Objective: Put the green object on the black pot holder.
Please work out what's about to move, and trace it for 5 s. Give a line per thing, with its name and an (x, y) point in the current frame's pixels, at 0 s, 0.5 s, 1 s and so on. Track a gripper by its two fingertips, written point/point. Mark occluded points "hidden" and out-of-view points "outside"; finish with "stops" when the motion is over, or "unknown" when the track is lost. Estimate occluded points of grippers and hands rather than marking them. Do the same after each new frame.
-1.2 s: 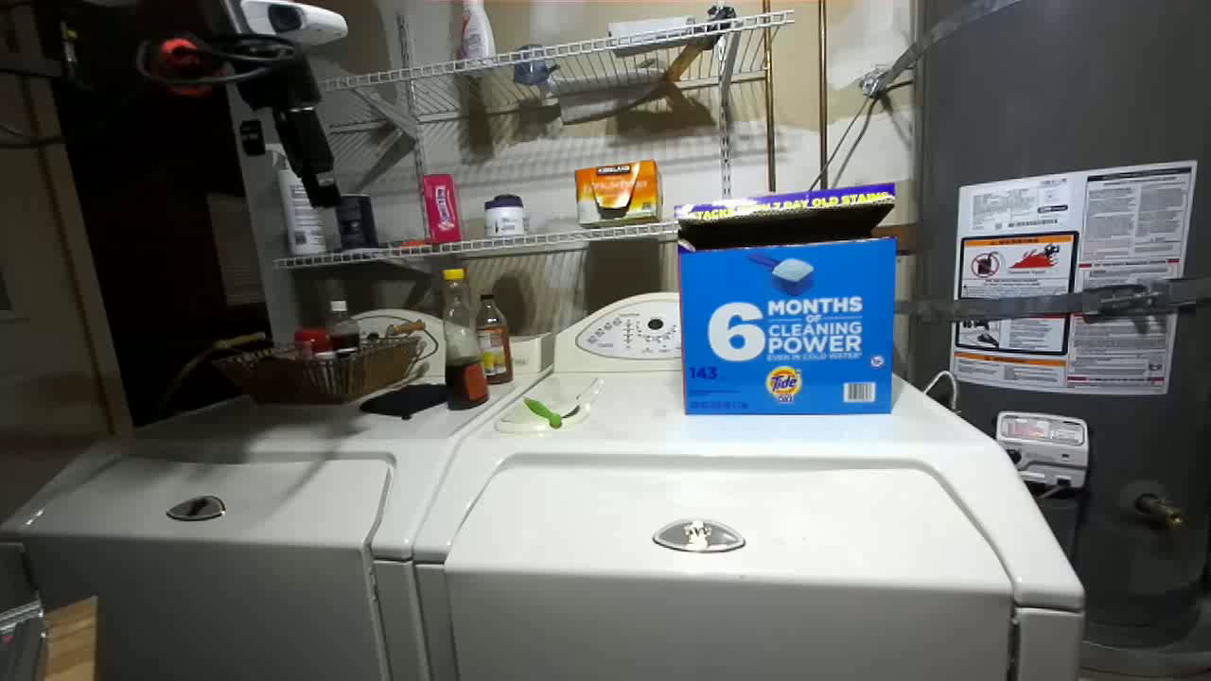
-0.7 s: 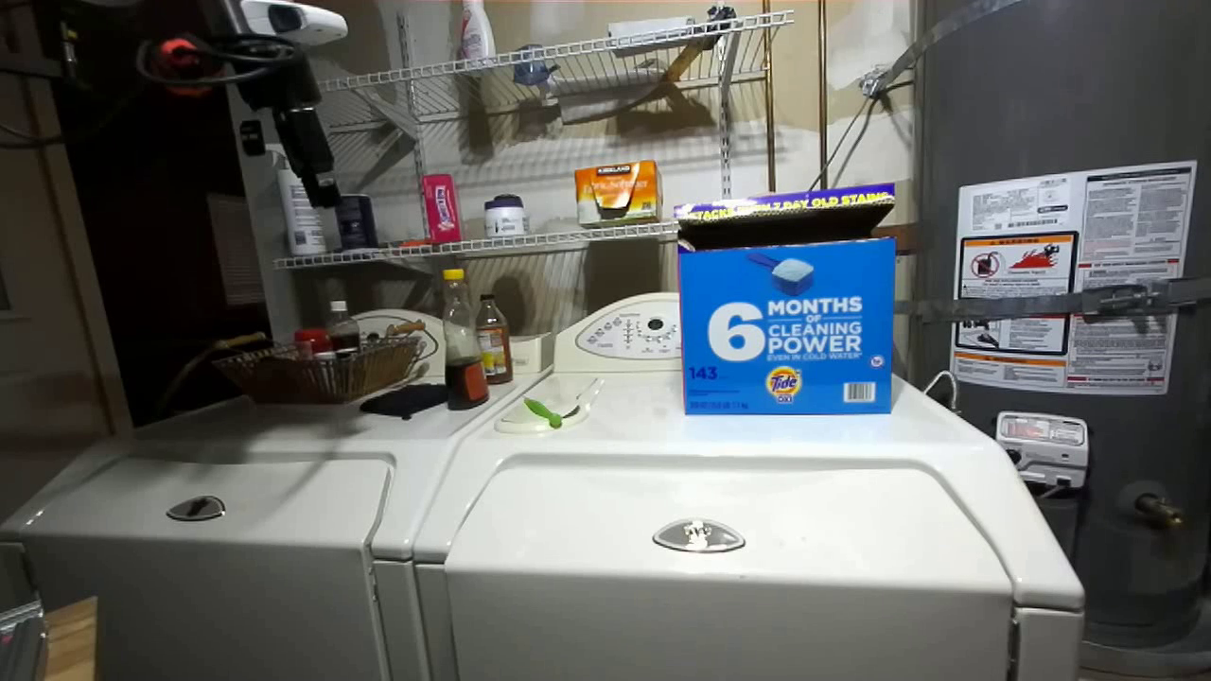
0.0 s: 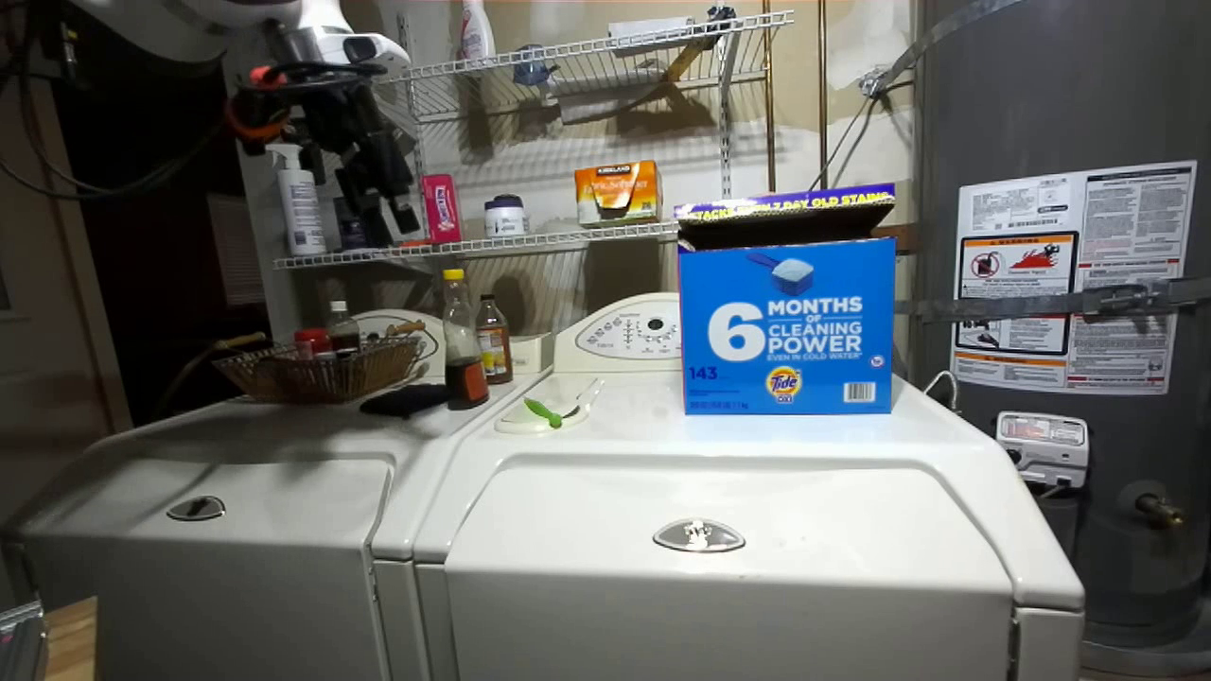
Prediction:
green plastic utensil: (545, 412) (545, 412) (545, 412) (545, 412) (545, 412) (545, 412) (545, 412) (545, 412) (545, 412) (511, 408) (454, 401)
gripper: (411, 230)/(388, 244) (463, 254)/(427, 267) (495, 262)/(445, 276) (534, 316)/(474, 328) (541, 350)/(485, 366) (543, 350)/(486, 366) (550, 367)/(496, 385) (556, 387)/(517, 401) (551, 404)/(524, 414) (534, 404)/(525, 407) (459, 391)/(449, 393)

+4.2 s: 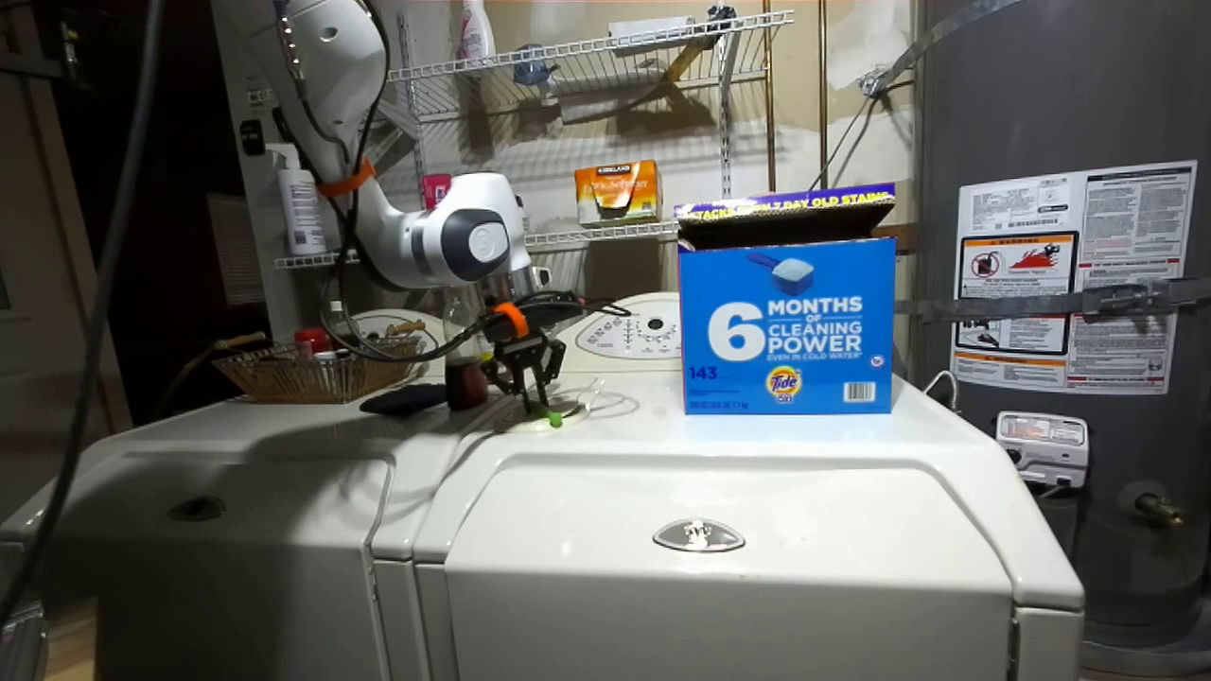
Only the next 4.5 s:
green plastic utensil: (545, 412) (488, 405) (431, 398) (379, 392) (391, 395) (403, 397) stops
gripper: (544, 406)/(528, 412) (513, 395)/(504, 398) (424, 394)/(413, 396) (367, 392)/(357, 393) (364, 386)/(354, 388) (395, 385)/(386, 387) (412, 378)/(387, 383) (375, 370)/(322, 371) (336, 335)/(282, 322) (325, 297)/(276, 283)

